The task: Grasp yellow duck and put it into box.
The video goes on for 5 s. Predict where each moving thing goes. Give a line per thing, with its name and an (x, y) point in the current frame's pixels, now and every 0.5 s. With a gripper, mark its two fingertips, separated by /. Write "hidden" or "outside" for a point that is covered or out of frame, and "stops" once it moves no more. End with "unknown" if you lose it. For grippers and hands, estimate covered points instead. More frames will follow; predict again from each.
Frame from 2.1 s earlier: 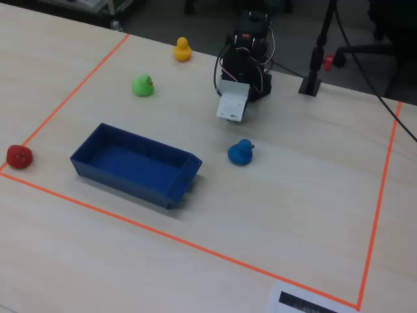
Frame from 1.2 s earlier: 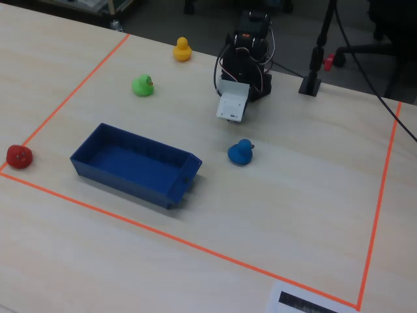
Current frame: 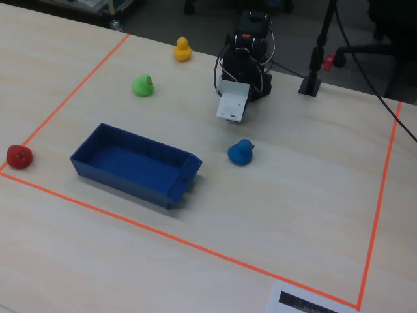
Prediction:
black robot gripper: (233, 122)/(229, 121) (229, 121)/(225, 120) (174, 83)/(171, 82) outside outside (164, 29)/(193, 24) (160, 40)/(192, 36) (162, 46)/(192, 40) (164, 51)/(191, 44) (164, 55)/(190, 47) (167, 58)/(189, 50)

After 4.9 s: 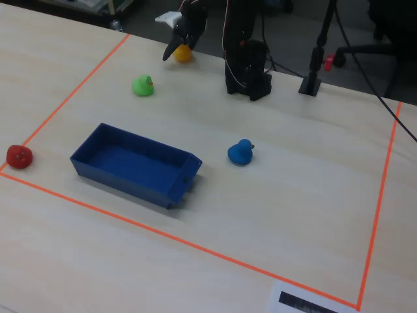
yellow rubber duck: (182, 50) (184, 45) (161, 28) (114, 35) (118, 93) (122, 151) (122, 162) (122, 166) stops
black robot gripper: (164, 60)/(190, 52) (179, 52)/(186, 46) (155, 34)/(165, 28) (111, 45)/(119, 36) (119, 103)/(121, 92) (126, 161)/(122, 148) (129, 176)/(119, 160) (127, 172)/(114, 155) (155, 155)/(144, 144) (204, 133)/(196, 128) (234, 122)/(228, 121)

